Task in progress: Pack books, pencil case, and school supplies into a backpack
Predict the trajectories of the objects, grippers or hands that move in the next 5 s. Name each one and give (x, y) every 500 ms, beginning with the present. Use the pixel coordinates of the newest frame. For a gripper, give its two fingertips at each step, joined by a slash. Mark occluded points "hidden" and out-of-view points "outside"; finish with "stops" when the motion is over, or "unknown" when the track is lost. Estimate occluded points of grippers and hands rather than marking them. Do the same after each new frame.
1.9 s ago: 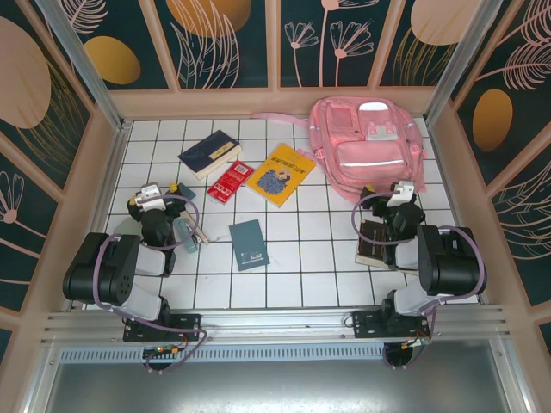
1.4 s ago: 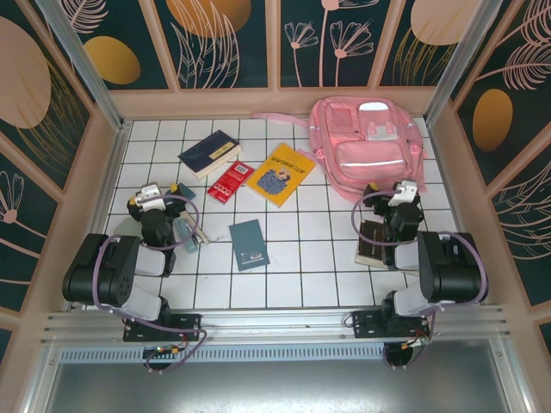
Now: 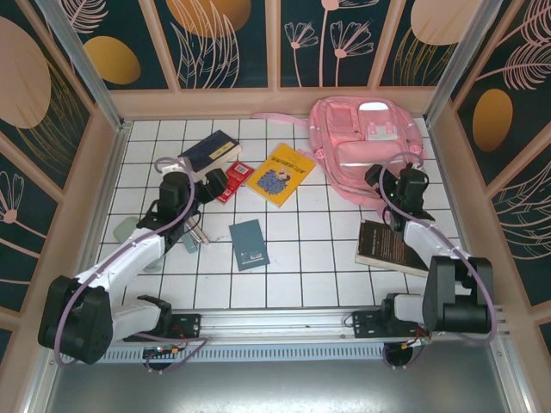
pink backpack: (366, 151) (366, 151) (355, 150) (340, 157) (331, 161) (332, 160) (333, 159) (319, 158) (314, 159) stops
yellow book: (281, 175) (281, 175) (276, 175) (258, 174) (247, 174) stops
red flat pack: (231, 182) (231, 182) (230, 182) hidden hidden (212, 182) stops
robot's left gripper: (197, 183)/(220, 171) (221, 193)/(245, 186) (224, 188)/(249, 182) (226, 184)/(251, 177) (234, 183)/(258, 179) (275, 195)/(296, 192) (286, 191)/(287, 191) (262, 163)/(262, 163) (251, 164)/(251, 164) stops
robot's right gripper: (375, 171)/(397, 187) (382, 178)/(401, 193) (364, 188)/(364, 188) (319, 200)/(319, 200) (296, 203)/(308, 204) (338, 190)/(353, 194) (347, 191)/(363, 195) (345, 196)/(361, 200) (342, 205)/(349, 206) stops

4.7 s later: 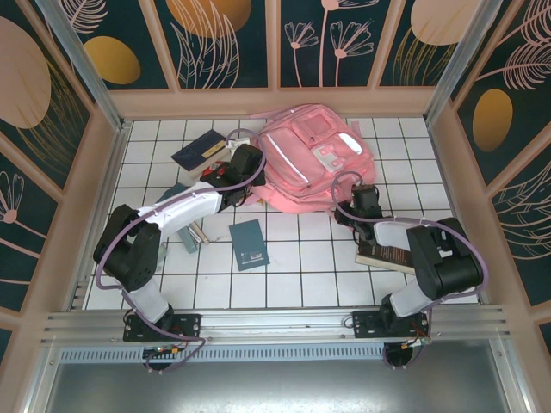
robot's left gripper: (252, 165)/(252, 165) (253, 165)/(254, 164) (252, 166)/(253, 166) (253, 161)/(254, 161) (255, 154)/(256, 154) (256, 155)/(257, 154) (258, 155)/(259, 155) (258, 158)/(259, 158) (254, 163)/(266, 161) (303, 195)/(311, 198) (316, 204)/(326, 214)
robot's right gripper: (340, 209)/(346, 211) (342, 205)/(343, 206) (348, 203)/(356, 206) (342, 205)/(349, 206) (341, 203)/(347, 205) (341, 200)/(348, 202) (349, 196)/(349, 196) (345, 190)/(345, 190) (348, 199)/(355, 201) (355, 205)/(363, 208) (358, 203)/(367, 207)

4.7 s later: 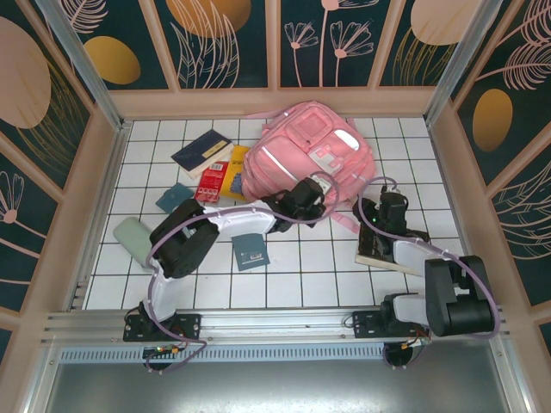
robot's right gripper: (360, 202)/(368, 206) (357, 203)/(365, 207) (351, 203)/(359, 206) (343, 202)/(351, 206) (343, 196)/(353, 201) (343, 197)/(355, 202) (339, 199)/(349, 203) (337, 204)/(346, 207) (338, 206)/(343, 208) (340, 207)/(340, 207) (337, 207)/(337, 207)

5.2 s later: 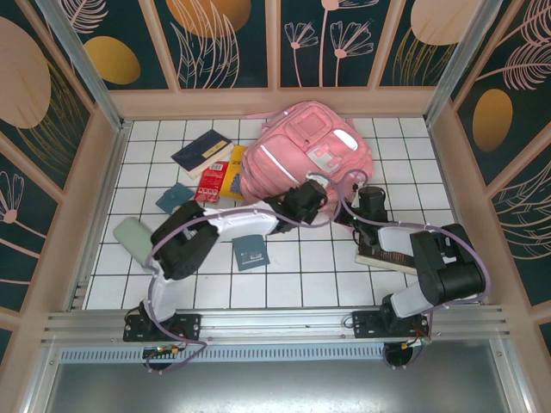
robot's left gripper: (303, 193)/(313, 199) (278, 195)/(280, 196) (284, 194)/(284, 194) (283, 197)/(287, 197) (299, 210)/(305, 213) (304, 206)/(310, 208) (302, 208)/(310, 212) (303, 210)/(303, 211) (301, 211)/(302, 211) (302, 212)/(302, 213) (287, 208)/(288, 208)
robot's right gripper: (338, 208)/(338, 208) (336, 209)/(336, 209) (308, 216)/(308, 216) (306, 209)/(315, 209) (331, 206)/(341, 208) (332, 209)/(342, 212) (332, 209)/(341, 212) (332, 209)/(341, 212) (325, 210)/(334, 215) (324, 204)/(328, 207) (337, 202)/(337, 202)

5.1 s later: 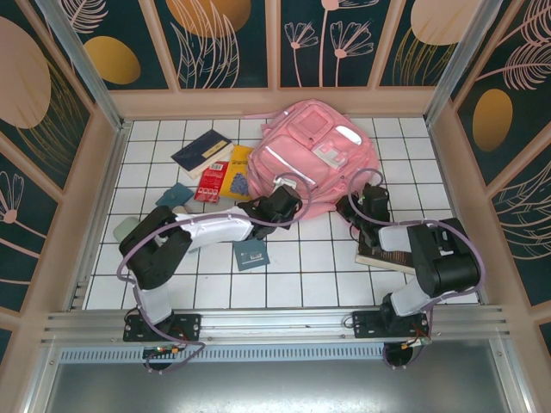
pink backpack: (313, 158) (313, 159) (318, 162) (323, 160) (325, 160) (327, 160) (329, 160) (329, 160) (329, 160) (332, 159) (332, 166)
robot's left gripper: (282, 204)/(282, 204) (274, 201)/(274, 201) (289, 208)/(290, 208) (287, 205)/(287, 205) (271, 199)/(272, 200) (286, 200)/(298, 206) (292, 201)/(303, 207) (296, 205)/(303, 208) (296, 208)/(296, 208) (274, 196)/(275, 196) (282, 197)/(283, 197)
robot's right gripper: (341, 201)/(341, 201) (348, 193)/(354, 198) (321, 208)/(332, 216) (334, 208)/(334, 208) (353, 204)/(353, 204) (351, 205)/(351, 205) (350, 204)/(350, 204) (350, 204)/(350, 204) (350, 205)/(350, 205) (361, 202)/(362, 202) (353, 191)/(364, 199)

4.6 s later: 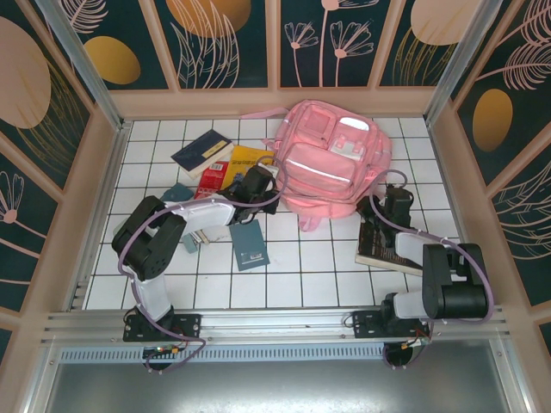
pink backpack: (332, 159) (332, 168) (333, 172) (333, 167) (334, 163) (334, 159) stops
robot's left gripper: (273, 194)/(274, 194) (289, 202)/(290, 202) (300, 212)/(300, 212) (298, 208)/(298, 208) (296, 207)/(296, 208) (307, 201)/(309, 202) (309, 208)/(316, 211) (311, 199)/(319, 203) (316, 205)/(317, 206) (311, 204)/(311, 205) (305, 202)/(305, 202)
robot's right gripper: (363, 201)/(363, 201) (341, 192)/(353, 199) (321, 212)/(332, 219) (313, 226)/(324, 234) (321, 212)/(329, 219) (351, 203)/(351, 203) (349, 206)/(350, 206) (349, 208)/(349, 208) (349, 208)/(349, 208) (339, 206)/(347, 212) (330, 213)/(341, 222)

